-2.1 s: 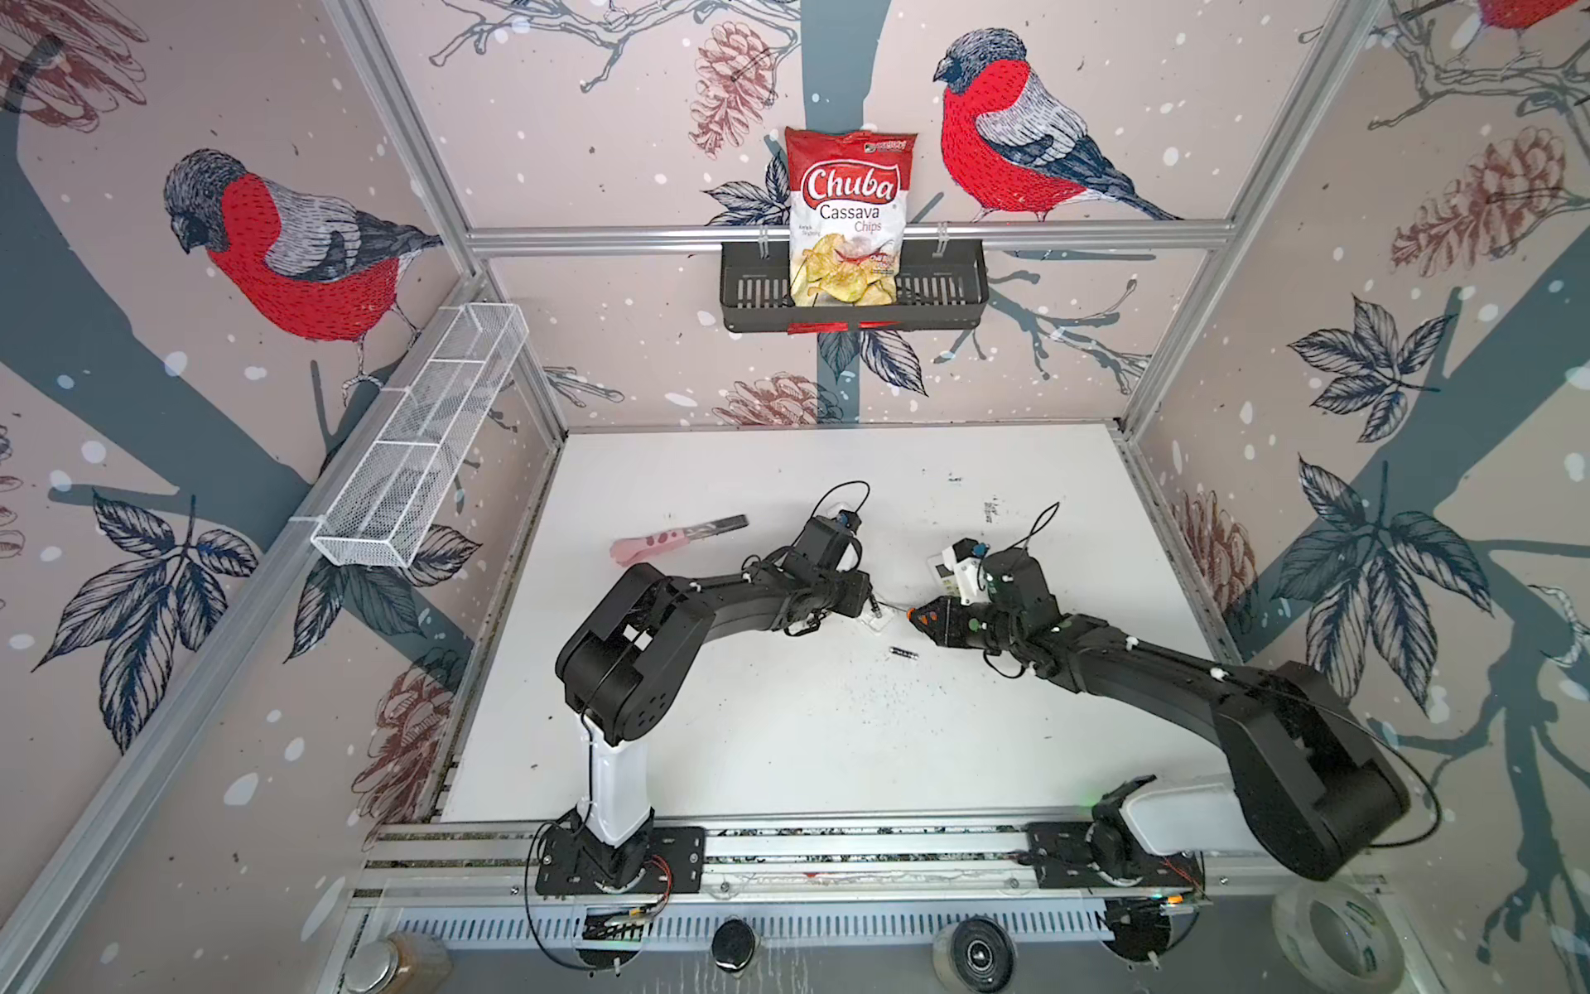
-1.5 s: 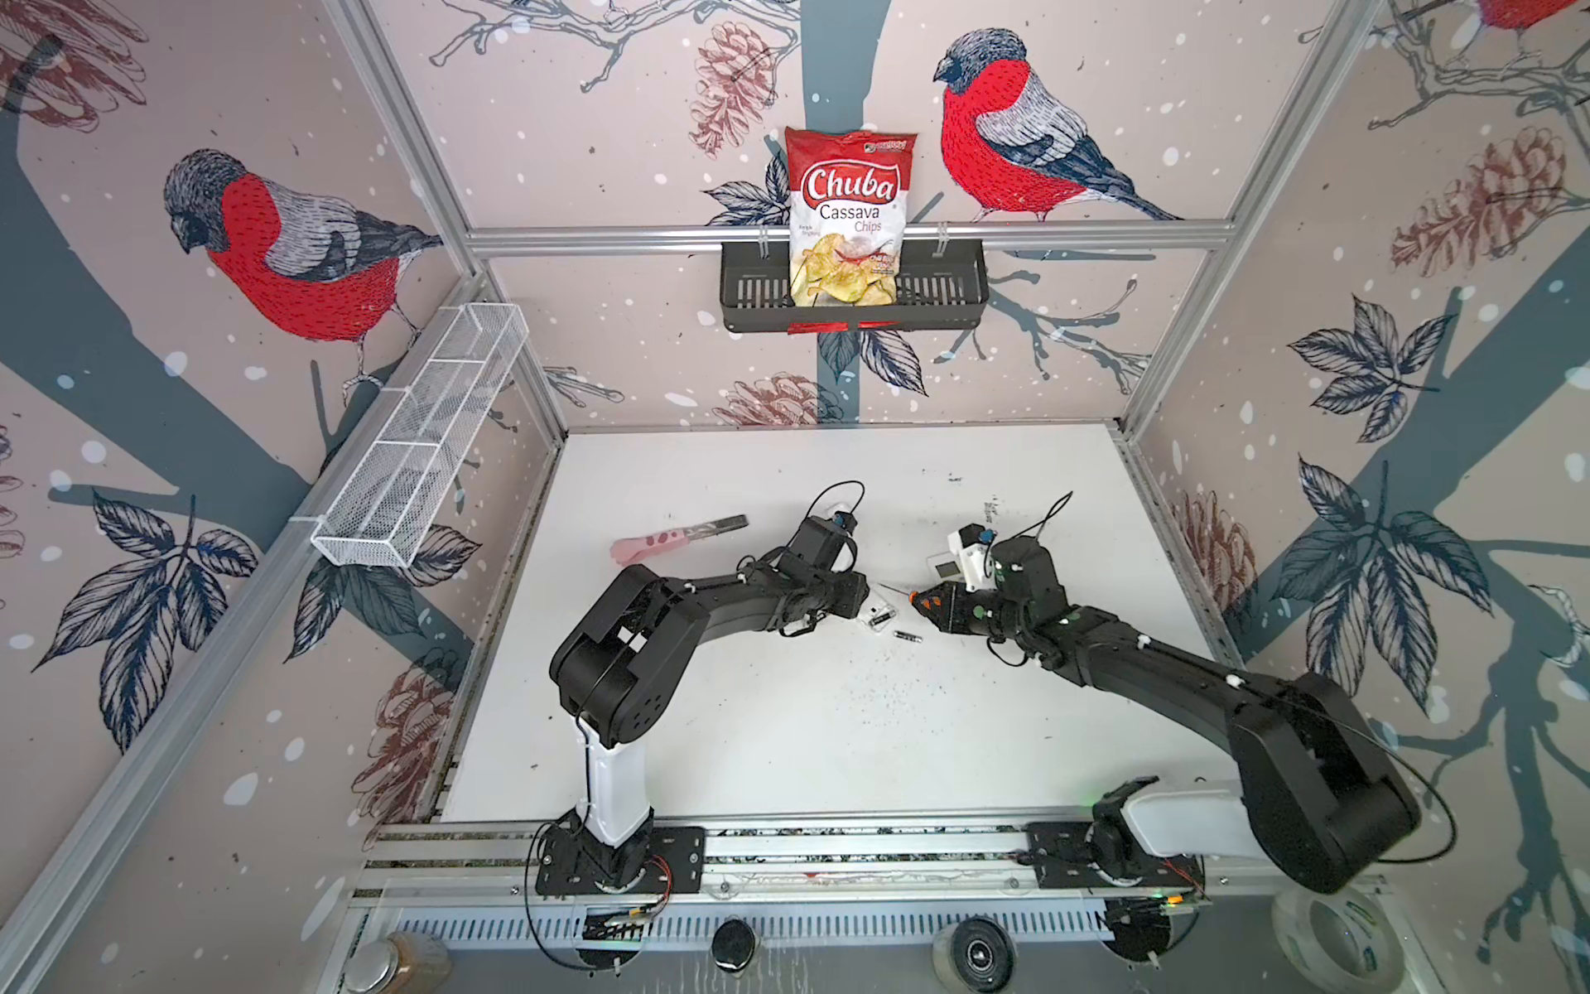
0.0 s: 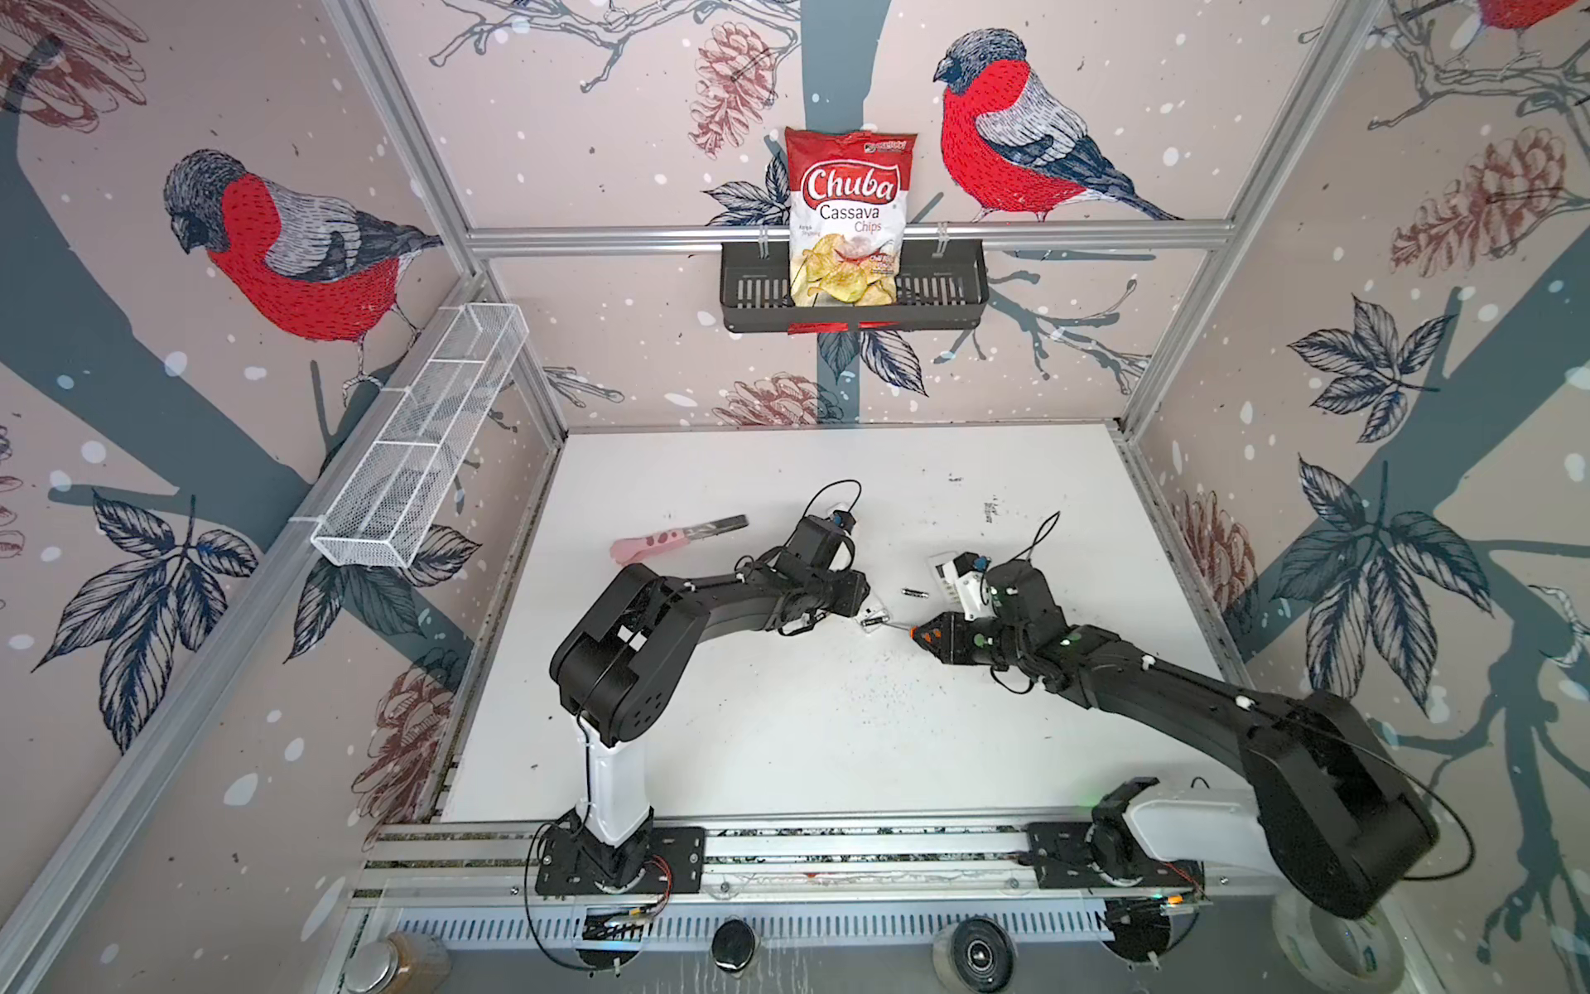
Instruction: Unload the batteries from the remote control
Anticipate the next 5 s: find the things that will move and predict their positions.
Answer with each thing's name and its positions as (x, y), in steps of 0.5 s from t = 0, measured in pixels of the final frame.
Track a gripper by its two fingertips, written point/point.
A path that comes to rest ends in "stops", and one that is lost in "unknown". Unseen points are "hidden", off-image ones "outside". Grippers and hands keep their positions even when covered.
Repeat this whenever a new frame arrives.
orange and black screwdriver: (917, 631) (917, 631) (912, 631) (906, 629) (898, 625) (897, 618) (915, 594) (920, 567) (900, 579) (901, 595) (904, 596)
small black battery: (872, 621) (872, 621) (870, 621) (866, 621) (845, 626) (820, 635) stops
robot's left gripper: (845, 587)/(868, 593) (845, 587)/(867, 593) (845, 588)/(867, 594) (846, 587)/(869, 593) (845, 588)/(867, 594) (843, 587)/(866, 593) (820, 573)/(863, 581) (793, 559)/(845, 565) (771, 578)/(825, 583) (770, 581)/(824, 585) (788, 557)/(841, 561)
robot's right gripper: (914, 635)/(923, 636) (914, 636)/(923, 637) (911, 638)/(919, 639) (905, 632)/(913, 633) (891, 631)/(899, 632) (886, 623)/(894, 623) (923, 600)/(931, 602) (918, 556)/(927, 558) (876, 572)/(887, 572) (869, 592)/(898, 591) (913, 568)/(960, 569)

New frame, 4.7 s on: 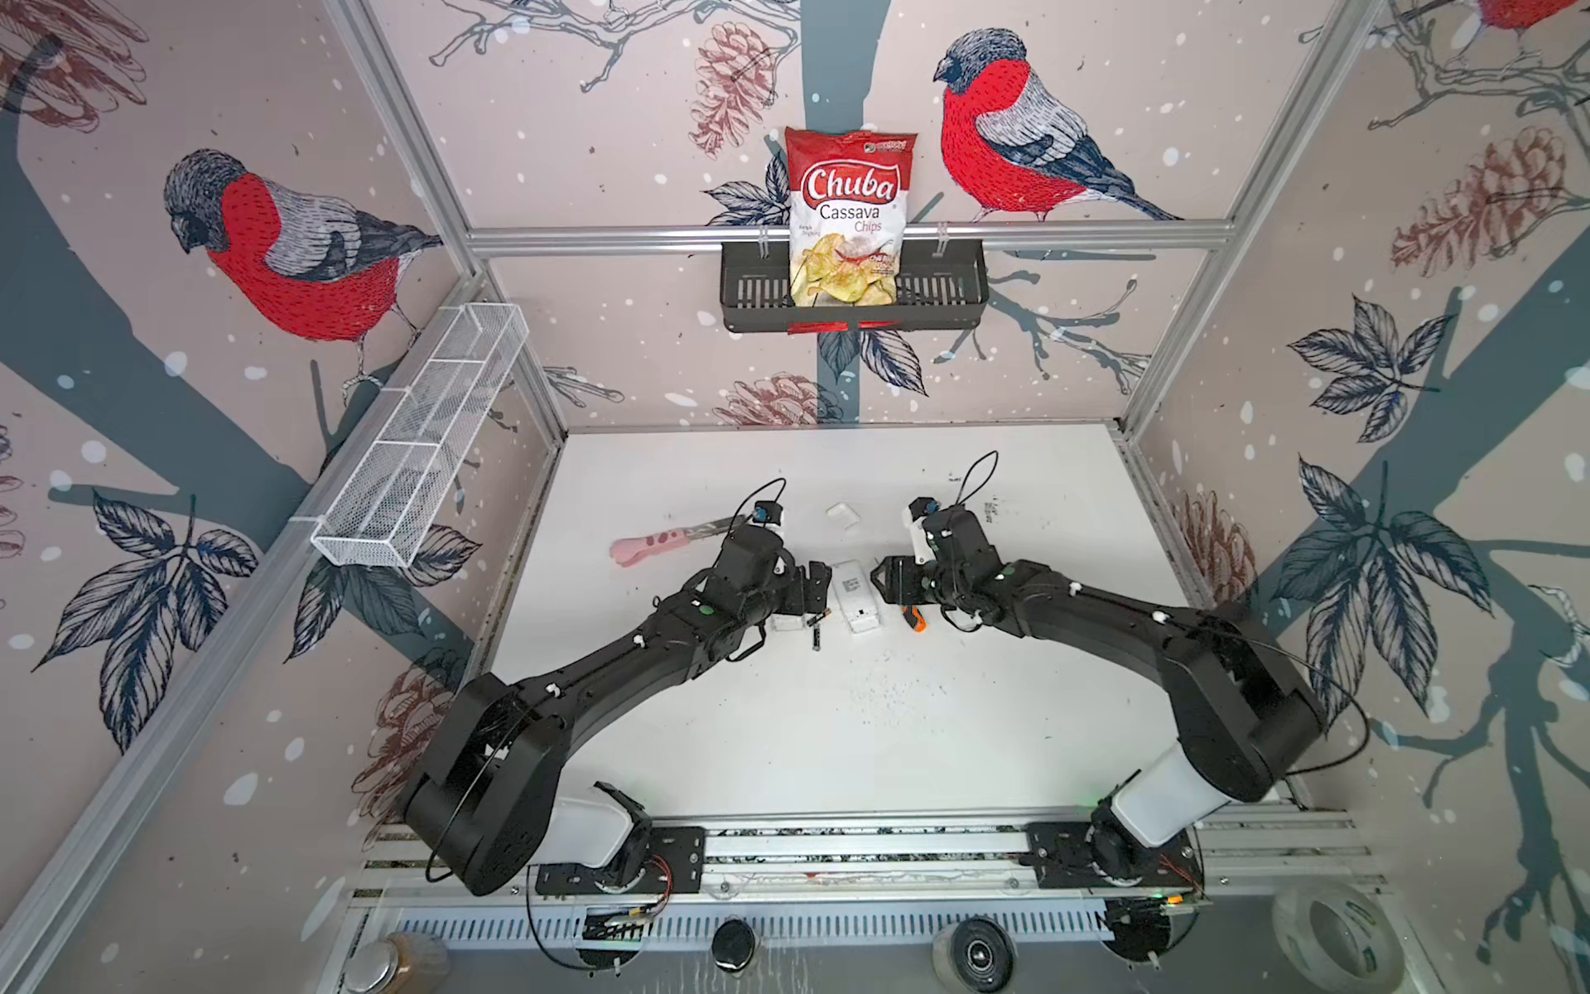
white remote control with display: (961, 591) (961, 591) (961, 591) (961, 591) (961, 591) (960, 585) (955, 567) (919, 540) (879, 524) (862, 522) (855, 522)
robot's left gripper: (775, 569)/(829, 572) (799, 553)/(851, 557) (816, 543)/(867, 547) (813, 546)/(864, 550) (810, 546)/(861, 549) (810, 547)/(860, 550) (809, 538)/(859, 540) (809, 517)/(849, 513) (820, 513)/(838, 510) (826, 505)/(832, 506) (830, 496)/(835, 497)
robot's right gripper: (871, 577)/(905, 575) (939, 589)/(989, 591) (942, 602)/(994, 603) (941, 605)/(986, 604) (942, 608)/(983, 606) (947, 613)/(979, 610) (946, 602)/(978, 601) (913, 567)/(937, 569) (880, 553)/(889, 552) (868, 547)/(872, 547) (861, 549)/(864, 549)

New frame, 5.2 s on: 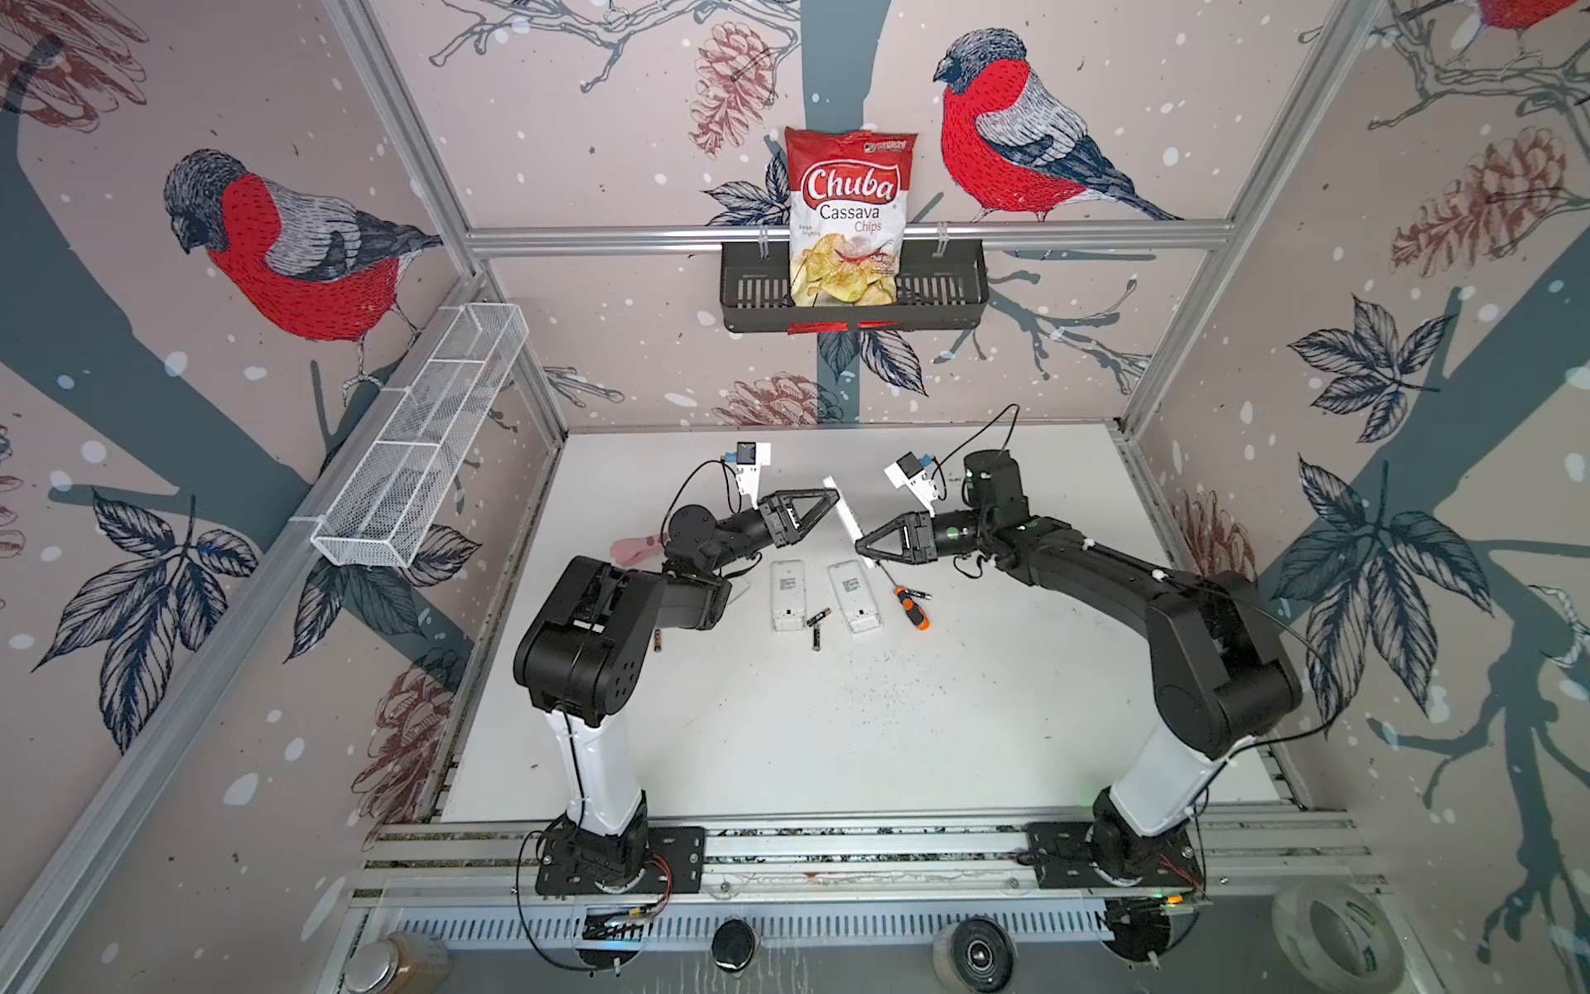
white remote control with display: (850, 522) (840, 519) (840, 519) (840, 519) (842, 519) (837, 509) (832, 485) (832, 480) (830, 485) (847, 495) (855, 501)
robot's left gripper: (830, 493)/(836, 495) (831, 495)/(838, 496) (832, 496)/(837, 496) (831, 498)/(837, 496) (829, 497)/(836, 494) (828, 492)/(835, 487) (816, 470)/(829, 462) (811, 466)/(827, 456) (811, 473)/(827, 462) (832, 474)/(843, 467) (839, 480)/(853, 472)
robot's right gripper: (857, 548)/(860, 548) (847, 545)/(850, 545) (846, 545)/(849, 545) (846, 542)/(852, 543) (851, 538)/(858, 540) (856, 536)/(868, 540) (862, 542)/(886, 533) (844, 539)/(885, 525) (870, 525)/(895, 518) (881, 505)/(912, 493) (880, 514)/(908, 501)

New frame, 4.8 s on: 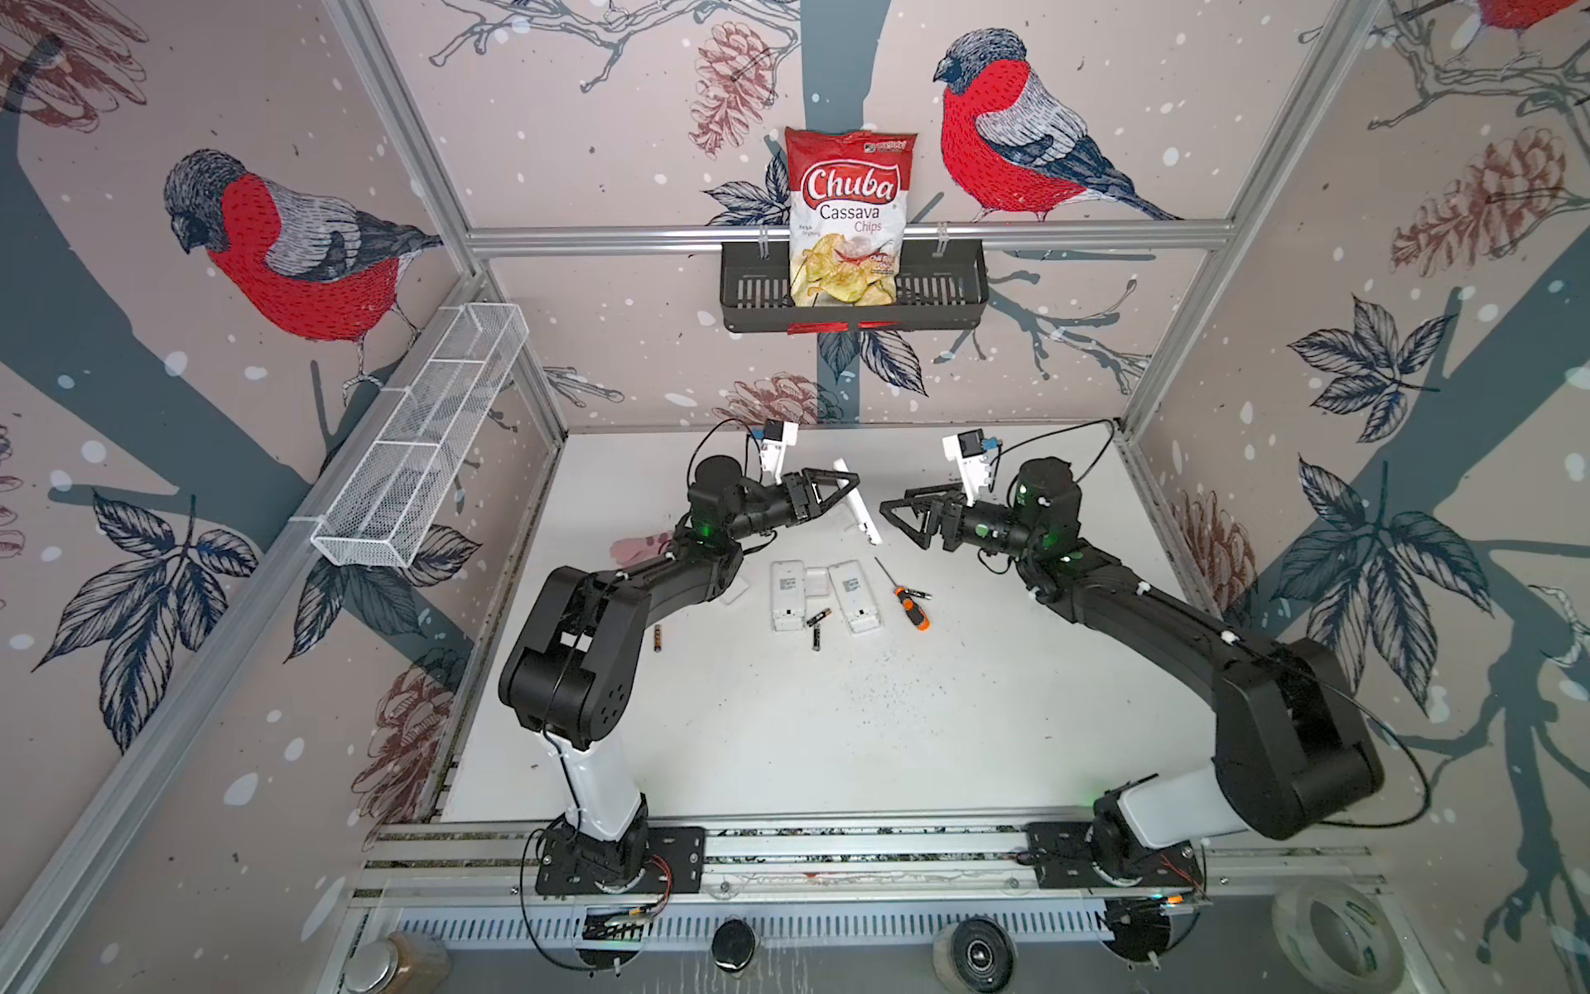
white remote control with display: (857, 502) (852, 499) (870, 523) (899, 545) (917, 557) (916, 557) (910, 553) stops
robot's left gripper: (847, 484)/(857, 478) (833, 482)/(854, 474) (849, 490)/(877, 490) (902, 517)/(931, 521) (909, 530)/(939, 531) (907, 535)/(936, 534) (888, 534)/(920, 531) (869, 522)/(911, 517) (855, 497)/(906, 489) (814, 522)/(863, 511) (790, 533)/(835, 519)
robot's right gripper: (882, 507)/(904, 495) (906, 506)/(944, 500) (978, 507)/(1017, 523) (1013, 536)/(1049, 564) (1016, 559)/(1053, 588) (1016, 565)/(1054, 594) (1009, 570)/(1047, 597) (1001, 572)/(1039, 595) (953, 590)/(984, 599) (903, 602)/(939, 600) (895, 608)/(926, 604)

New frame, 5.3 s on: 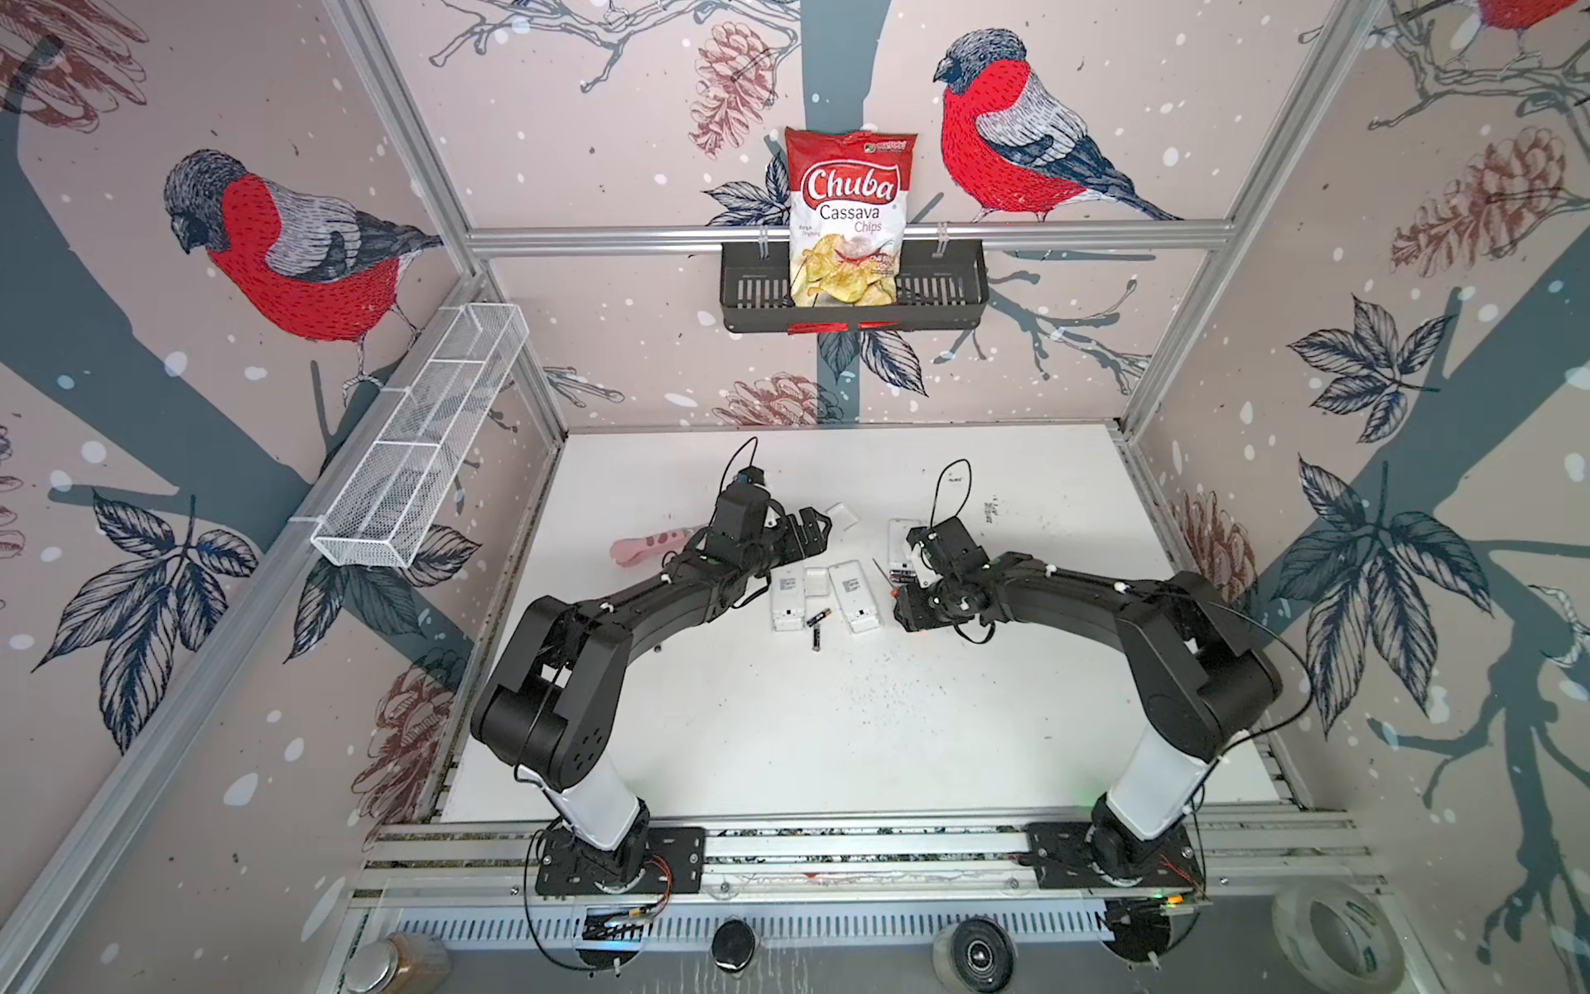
orange and black screwdriver: (902, 596) (902, 596) (898, 574) (879, 561) (869, 562) (869, 563) (867, 553) (865, 540) (867, 529) stops
robot's left gripper: (785, 537)/(829, 523) (780, 543)/(823, 528) (785, 542)/(819, 526) (832, 547)/(843, 540) (855, 533)/(859, 530) (858, 528)/(860, 527) (856, 514)/(857, 514) (843, 488)/(843, 488) stops
robot's right gripper: (894, 615)/(922, 610) (897, 614)/(914, 611) (897, 599)/(910, 597) (881, 583)/(893, 580) (870, 580)/(881, 576) (869, 580)/(880, 575) (877, 572)/(905, 564) (916, 566)/(929, 568) (889, 553)/(891, 552) (864, 529)/(866, 531) (847, 524)/(849, 528)

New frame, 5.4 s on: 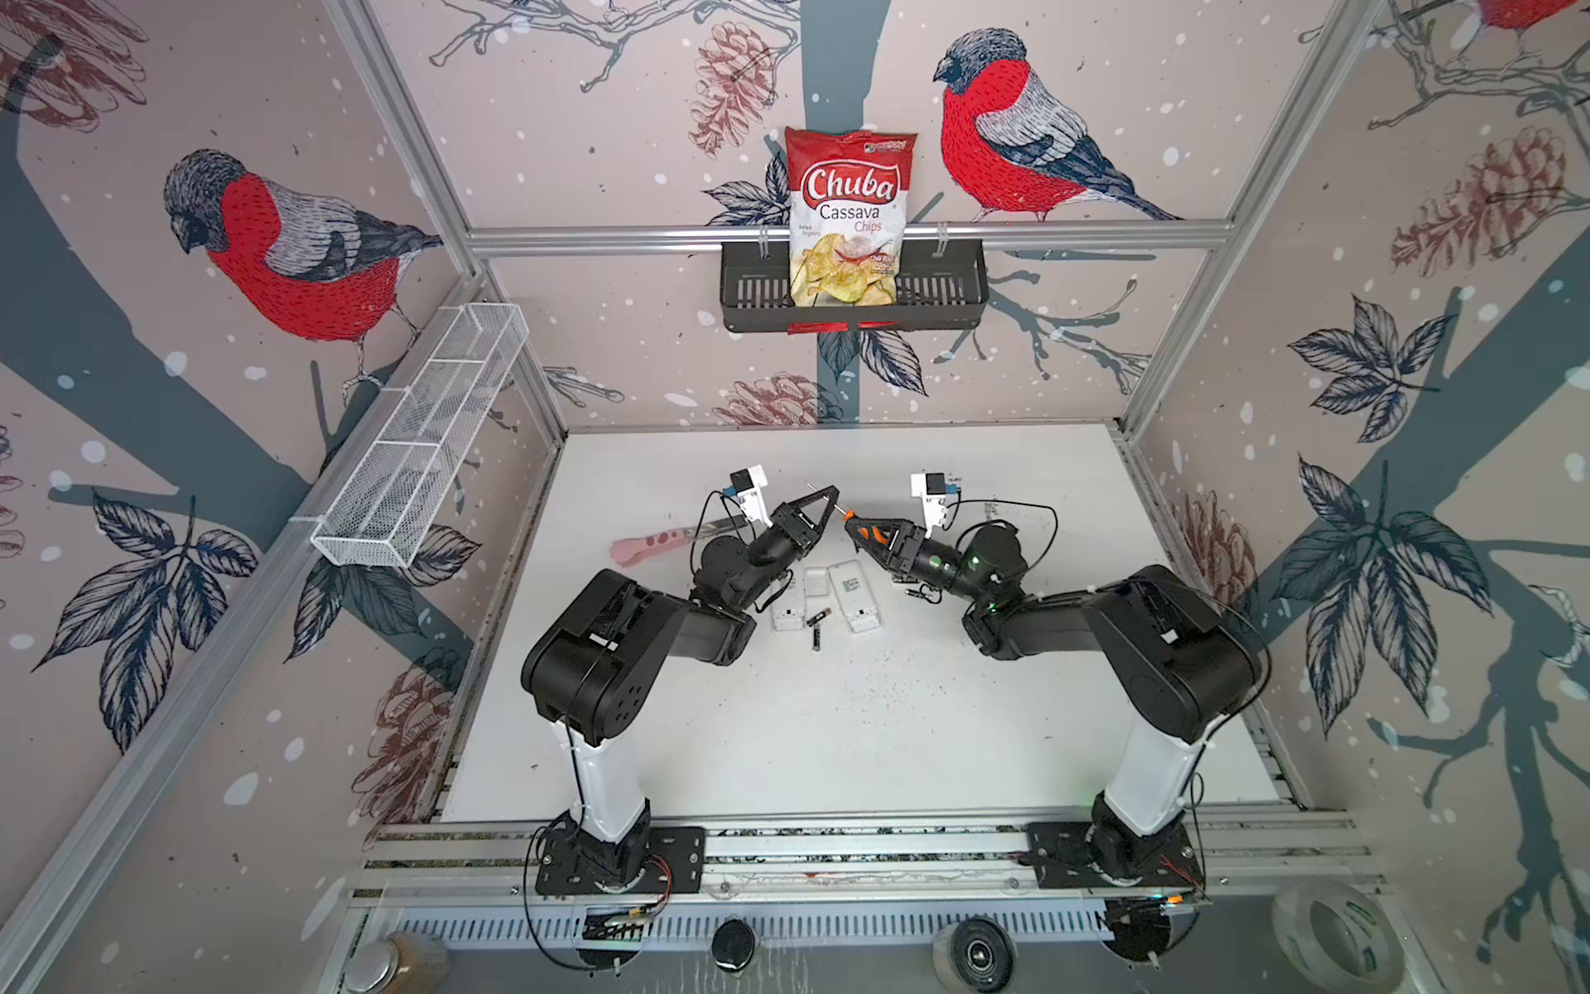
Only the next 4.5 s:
orange and black screwdriver: (867, 524) (867, 527) (870, 523) (901, 528) (949, 537) (957, 582) (955, 610) (952, 609) (947, 600) (940, 595)
robot's left gripper: (836, 491)/(836, 490) (831, 494)/(831, 494) (833, 490)/(833, 490) (827, 487)/(840, 475) (835, 463)/(869, 456) (875, 502)/(910, 505) (897, 527)/(924, 534) stops
robot's right gripper: (847, 524)/(849, 529) (848, 523)/(849, 525) (852, 519)/(852, 520) (867, 510)/(869, 511) (941, 524)/(947, 527) (955, 596)/(963, 599) (954, 612)/(963, 615) (951, 613)/(960, 615) (948, 604)/(957, 606) (938, 601)/(948, 602)

